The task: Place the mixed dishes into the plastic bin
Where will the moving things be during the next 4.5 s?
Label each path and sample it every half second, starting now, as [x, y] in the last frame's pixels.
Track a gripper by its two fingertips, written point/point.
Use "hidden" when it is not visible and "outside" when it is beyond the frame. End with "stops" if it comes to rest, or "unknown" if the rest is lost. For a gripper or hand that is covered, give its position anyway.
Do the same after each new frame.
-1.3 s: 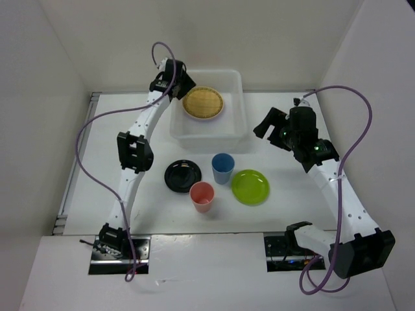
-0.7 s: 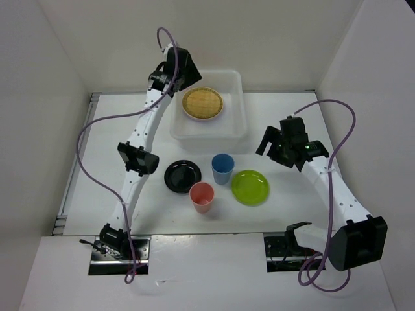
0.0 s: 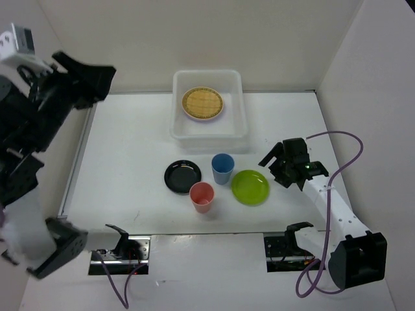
green plate: [250, 187] [250, 187] [250, 187] [250, 184] [248, 175] [254, 165] [264, 154] [258, 134] [228, 117] [205, 104]
robot's left gripper: [99, 72]/[115, 67] [134, 134]/[149, 130] [135, 132]/[149, 129] [134, 132]/[149, 129] [132, 128]/[147, 125] [132, 127]/[147, 124] [132, 127]/[147, 123] [133, 127]/[148, 124] [135, 128]/[151, 124] [136, 128]/[151, 125]
robot's right gripper: [261, 164]/[275, 178] [261, 177]/[274, 192] [261, 182]/[271, 197] [260, 183]/[268, 195] [261, 186]/[261, 186] [263, 178]/[263, 178] [276, 166]/[276, 166] [281, 139]/[281, 139] [235, 117]/[235, 117] [218, 110]/[218, 110]

